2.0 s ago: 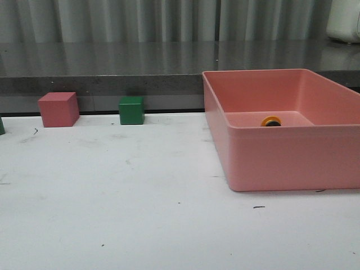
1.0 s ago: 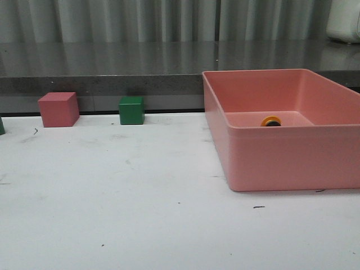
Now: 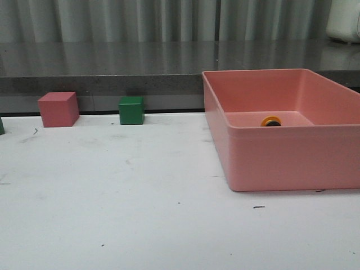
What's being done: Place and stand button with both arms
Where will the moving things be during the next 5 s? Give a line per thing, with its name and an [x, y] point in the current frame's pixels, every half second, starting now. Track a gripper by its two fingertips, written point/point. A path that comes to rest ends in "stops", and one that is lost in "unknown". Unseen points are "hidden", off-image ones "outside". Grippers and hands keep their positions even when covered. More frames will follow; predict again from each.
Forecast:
yellow-capped push button: [276, 135] [276, 135] [276, 135] [276, 135] [276, 135] [276, 135] [276, 135] [276, 135] [279, 135] [276, 88] [206, 71]
robot's right gripper: outside outside outside outside outside [297, 77]/[343, 76] [268, 122]/[308, 121] [260, 140]/[296, 140] [268, 142]/[289, 142] [262, 93]/[283, 93] [183, 68]/[209, 67]

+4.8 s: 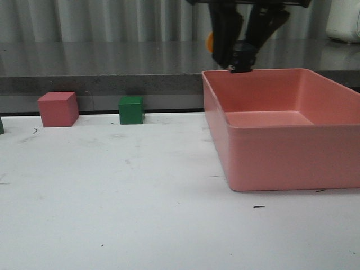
yellow-capped push button: [232, 53] [152, 108] [118, 147] [114, 169] [114, 173] stops
robot's right gripper: [220, 61]/[243, 61] [122, 114]/[152, 113] [104, 157]/[133, 156] [99, 178]/[126, 178] [93, 176]/[127, 176] [91, 93]/[128, 88] [155, 10]/[194, 9] outside outside stops

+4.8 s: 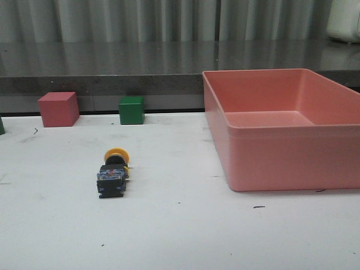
yellow-capped push button: [114, 173] [114, 173] [114, 173] [114, 173] [113, 173] [72, 126] [32, 79] [0, 65] hidden [21, 134] [37, 148]
robot's left gripper: outside [24, 88]/[72, 90] [75, 136]/[122, 137] [94, 166]/[137, 166] [108, 178]/[132, 177] [103, 154]/[122, 155] [42, 80]/[62, 80] outside/[1, 77] outside/[5, 91] [22, 125]/[41, 125] [48, 148]/[65, 149]

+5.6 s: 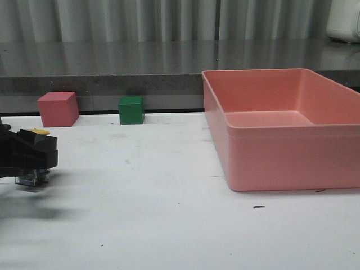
yellow-capped push button: [34, 158] [37, 156] [39, 154] stops
robot's left gripper: [43, 158]/[61, 158] [22, 177]/[56, 178] outside/[17, 151] outside outside stops

